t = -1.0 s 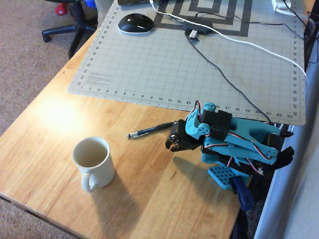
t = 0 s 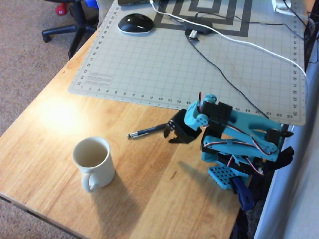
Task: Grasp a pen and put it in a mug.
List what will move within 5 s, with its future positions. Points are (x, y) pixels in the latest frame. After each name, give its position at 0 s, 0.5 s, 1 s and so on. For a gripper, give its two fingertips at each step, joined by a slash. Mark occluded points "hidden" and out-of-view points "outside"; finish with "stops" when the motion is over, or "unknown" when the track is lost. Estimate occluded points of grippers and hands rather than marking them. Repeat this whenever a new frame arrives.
dark blue pen: (154, 130) (154, 130) (154, 130) (154, 132) (148, 133) (119, 112) (87, 112) (80, 126) (85, 140) (86, 148) (87, 153)
gripper: (168, 140)/(166, 138) (155, 135)/(151, 124) (150, 139)/(149, 128) (151, 141)/(150, 131) (147, 140)/(147, 138) (115, 105)/(115, 103) (79, 112)/(79, 110) (78, 130)/(78, 128) (82, 137)/(83, 131) (94, 145)/(94, 134) (130, 135)/(128, 132)

